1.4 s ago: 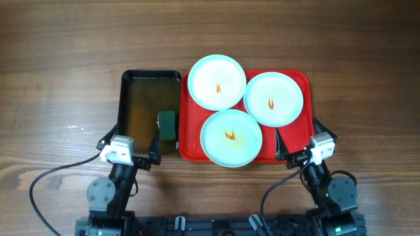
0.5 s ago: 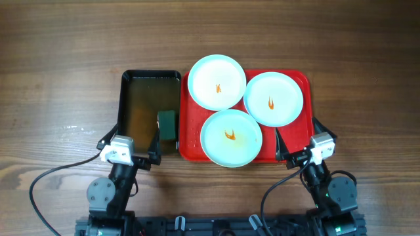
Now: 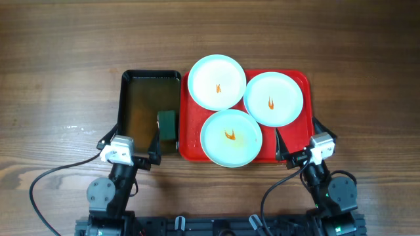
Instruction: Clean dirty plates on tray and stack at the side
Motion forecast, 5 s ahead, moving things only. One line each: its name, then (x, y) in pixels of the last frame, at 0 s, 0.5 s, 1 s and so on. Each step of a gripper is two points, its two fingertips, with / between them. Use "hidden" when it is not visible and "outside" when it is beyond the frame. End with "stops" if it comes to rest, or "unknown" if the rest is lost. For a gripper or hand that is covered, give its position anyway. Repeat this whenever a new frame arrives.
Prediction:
robot's left gripper: (121, 123)/(156, 130) (115, 125)/(150, 128) (122, 113)/(156, 113) (136, 105)/(167, 107) (152, 121)/(180, 122) (147, 114)/(176, 113) (157, 125)/(173, 123) (157, 118)/(176, 117) (159, 114)/(163, 114) (155, 118)/(173, 118) (166, 117)/(166, 117)
robot's right gripper: (277, 129)/(311, 118) (278, 126)/(312, 118) (262, 113)/(293, 106) (254, 127)/(276, 126) (257, 134)/(271, 136) stops

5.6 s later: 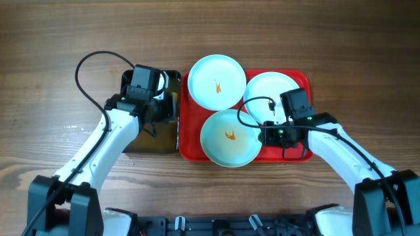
light blue plate: (231, 138) (232, 141) (232, 141) (229, 141) (228, 141) (226, 144) (230, 141) (239, 133) (247, 122) (252, 106) (257, 90)
light blue plate: (273, 99) (273, 99) (273, 99) (273, 99) (273, 99) (273, 99) (273, 99) (273, 99) (274, 96) (278, 89) (281, 81)
green and yellow sponge: (170, 107) (216, 112) (236, 132) (213, 122) (179, 120) (162, 122) (162, 122) stops
robot's left gripper: (168, 109)/(168, 109) (212, 113)/(212, 113) (238, 133)/(238, 133) (217, 132)/(217, 132) (160, 113)/(160, 113) (151, 112)/(171, 110) (159, 113)/(174, 111) (164, 127)/(166, 126) (162, 129)/(168, 128) (161, 128)/(174, 126) (161, 128)/(174, 126)
robot's right gripper: (260, 138)/(267, 138) (261, 140)/(261, 140) (261, 140)/(261, 140) (258, 140)/(259, 140) (257, 140)/(258, 140) (253, 142)/(253, 142) (268, 116)/(269, 116) (267, 111)/(276, 108) (267, 134)/(267, 134) (277, 98)/(277, 98) (283, 82)/(284, 82)

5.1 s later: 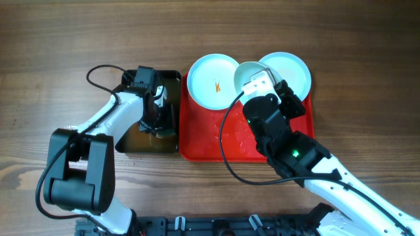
light blue plate: (259, 87) (337, 93) (345, 106) (343, 109) stops
light blue plate: (217, 82) (217, 82) (217, 82) (220, 93) (224, 107) (226, 113) (224, 116) stops
green and yellow sponge: (165, 124) (165, 124) (165, 124) (165, 123) (164, 122) (165, 121) (172, 114) (198, 104) (227, 117) (193, 114) (165, 122)
robot's left gripper: (161, 128)/(174, 125) (159, 127)/(175, 124) (159, 126)/(175, 124) (159, 126)/(176, 124) (159, 126)/(176, 123) (167, 120)/(169, 120) (166, 110)/(166, 110) (207, 97)/(207, 97) (230, 116)/(230, 116) (181, 112)/(181, 112) (157, 116)/(176, 115)
robot's right gripper: (284, 82)/(284, 82) (372, 104)/(372, 104) (320, 82)/(330, 88) (236, 91)/(246, 93) (251, 114)/(252, 114) stops

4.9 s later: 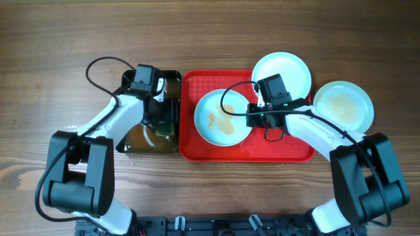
light blue plate: (223, 117) (223, 114) (233, 97) (269, 83) (318, 87) (345, 109) stops
light blue plate: (282, 80) (282, 80) (282, 80) (283, 79) (283, 79) (282, 79) (270, 85) (236, 110) (235, 111) stops
green and yellow sponge: (165, 122) (165, 121) (166, 122) (170, 120) (170, 120) (170, 120) (170, 120) (173, 117) (187, 106) (200, 95) (217, 105)
robot's left gripper: (157, 117)/(177, 116) (161, 115)/(172, 115) (173, 128)/(173, 128) (172, 122)/(175, 121) (171, 121)/(177, 121) (171, 121)/(177, 121) (170, 121)/(178, 121) (168, 118)/(179, 118) (173, 116)/(173, 116) (185, 96)/(185, 96) (249, 113)/(249, 113)
robot's right gripper: (251, 117)/(252, 117) (250, 116)/(250, 116) (268, 85)/(268, 85) (284, 74)/(284, 74) (358, 96)/(358, 96) (334, 85)/(346, 96) (287, 107)/(287, 107) (261, 119)/(261, 119) stops

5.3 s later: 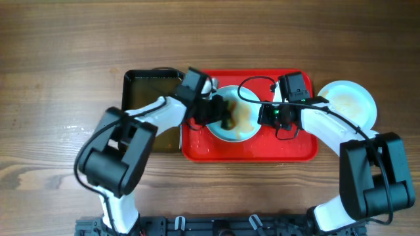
light blue plate: (234, 113) (233, 113) (233, 113) (233, 113) (232, 118) (252, 104) (241, 110) (231, 116) (223, 119) (220, 117) (216, 112)
green and yellow sponge: (228, 115) (167, 109) (163, 118) (167, 113) (168, 115) (169, 115) (169, 114) (170, 112) (183, 114) (207, 120) (202, 116)
robot's left gripper: (228, 116)/(228, 116) (165, 109)/(165, 109) (154, 112)/(167, 111) (162, 112)/(175, 111) (167, 124)/(175, 124) (163, 124)/(179, 124) (163, 124)/(179, 123) (171, 116)/(174, 116) (194, 107)/(194, 107) (206, 119)/(206, 119) (199, 118)/(199, 118)
robot's right gripper: (260, 119)/(261, 119) (257, 117)/(262, 118) (257, 117)/(262, 118) (257, 118)/(262, 119) (260, 119)/(260, 120) (274, 91)/(275, 90) (267, 95)/(267, 95) (254, 120)/(254, 120) (255, 113)/(255, 113) (254, 114)/(254, 114) (239, 112)/(245, 112)

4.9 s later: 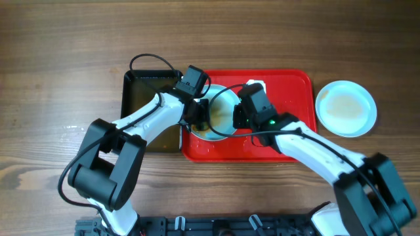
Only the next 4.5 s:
light blue plate: (216, 112) (214, 112) (214, 115) (214, 119) (242, 99) (261, 84) (304, 89) (335, 101) (346, 106) (348, 108)
green and yellow sponge: (202, 116) (200, 117) (185, 116) (169, 116) stops
robot's left gripper: (200, 118)/(200, 118) (193, 120)/(193, 120) (172, 106)/(172, 106) (165, 117)/(165, 117) (173, 115)/(177, 115) (164, 115)/(181, 115) (167, 116)/(171, 117) (159, 113)/(175, 112) (143, 105)/(171, 99) (126, 118)/(158, 108)
robot's right gripper: (239, 110)/(245, 110) (245, 110)/(251, 111) (236, 109)/(247, 109) (243, 117)/(243, 117) (278, 80)/(278, 79) (282, 73)/(282, 73) (335, 95)/(335, 95) (369, 109)/(374, 115) (304, 86)/(327, 96) (288, 103)/(321, 103)

